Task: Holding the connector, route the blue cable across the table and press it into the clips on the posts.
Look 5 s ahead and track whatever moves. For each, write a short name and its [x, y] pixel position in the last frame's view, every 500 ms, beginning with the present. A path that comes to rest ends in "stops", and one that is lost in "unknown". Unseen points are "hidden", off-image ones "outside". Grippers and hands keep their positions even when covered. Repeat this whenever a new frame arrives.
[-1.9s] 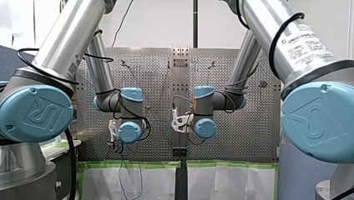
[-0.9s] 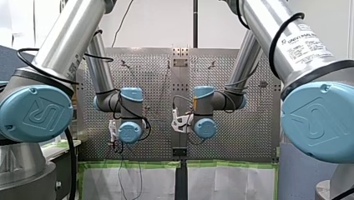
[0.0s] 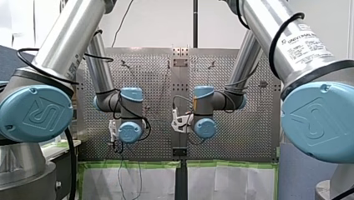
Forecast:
thin blue cable with connector: [137, 156] [136, 156] [135, 156] [132, 154] [130, 154] [129, 150] [127, 142] [124, 137] [119, 130] [115, 124] [114, 119]
robot's left gripper: [144, 121] [144, 121] [144, 121] [140, 121] [135, 122] [135, 124] [134, 109] [129, 103] [122, 96] [115, 84] [115, 81]
robot's right gripper: [189, 119] [189, 119] [185, 136] [186, 142] [186, 142] [182, 133] [174, 110] [167, 88] [163, 80] [160, 78] [156, 72]

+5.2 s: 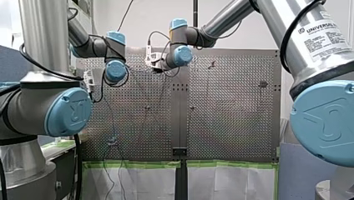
thin blue cable with connector: [113, 116] [108, 112] [108, 110] [108, 111] [107, 112] [108, 113] [109, 114] [109, 116] [109, 116] [111, 115] [113, 114]
robot's left gripper: [113, 77] [109, 69] [110, 62] [108, 66] [107, 67] [107, 66] [109, 67] [108, 72] [106, 73] [104, 71] [109, 74]
robot's right gripper: [155, 68] [153, 63] [151, 59] [149, 56] [149, 61] [151, 61] [153, 62] stops

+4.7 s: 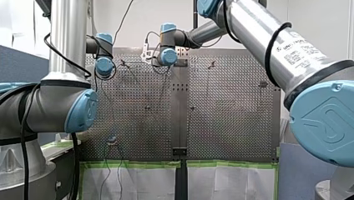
robot's left gripper: [106, 72] [110, 74] [115, 63] [124, 59] [131, 56] [134, 62] [134, 62] [134, 68] [133, 68] [130, 71] [132, 82]
robot's right gripper: [154, 62] [154, 63] [155, 63] [155, 64] [156, 64] [156, 65] [156, 65] [156, 65] [156, 65] [155, 71] [157, 84]

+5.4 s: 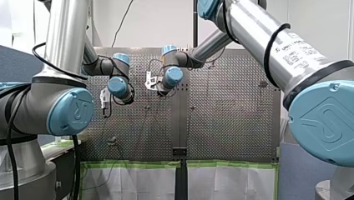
robot's left gripper: [131, 98] [133, 102] [135, 109] [137, 109] [138, 107] [137, 107] [136, 103] [135, 102] [136, 106] [135, 108] [137, 109]
robot's right gripper: [159, 93] [159, 104] [162, 107] [163, 110] [163, 108] [167, 107] [171, 106] [174, 105] [176, 105] stops

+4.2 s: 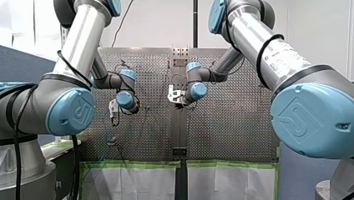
robot's left gripper: [136, 107] [134, 109] [141, 106] [154, 103] [160, 104] [161, 104] [161, 109] [161, 113] [161, 112] [161, 103] [160, 91]
robot's right gripper: [177, 105] [178, 105] [178, 106] [180, 106] [180, 106] [180, 106] [181, 106] [181, 106] [181, 106] [182, 93] [183, 78]

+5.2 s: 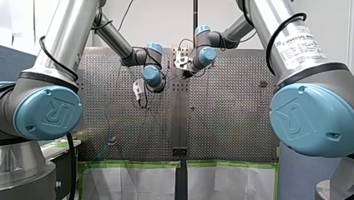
thin blue cable with connector: [120, 110] [123, 103] [125, 96] [126, 96] [126, 96] [127, 95] [128, 94] stops
robot's left gripper: [161, 87] [160, 73] [159, 59] [157, 63] [160, 64] [160, 67] [156, 65] [155, 66] [155, 69] [156, 70] [159, 68]
robot's right gripper: [184, 74] [185, 59] [189, 50] [187, 62] [186, 64] [189, 64] [193, 62] [197, 62] stops

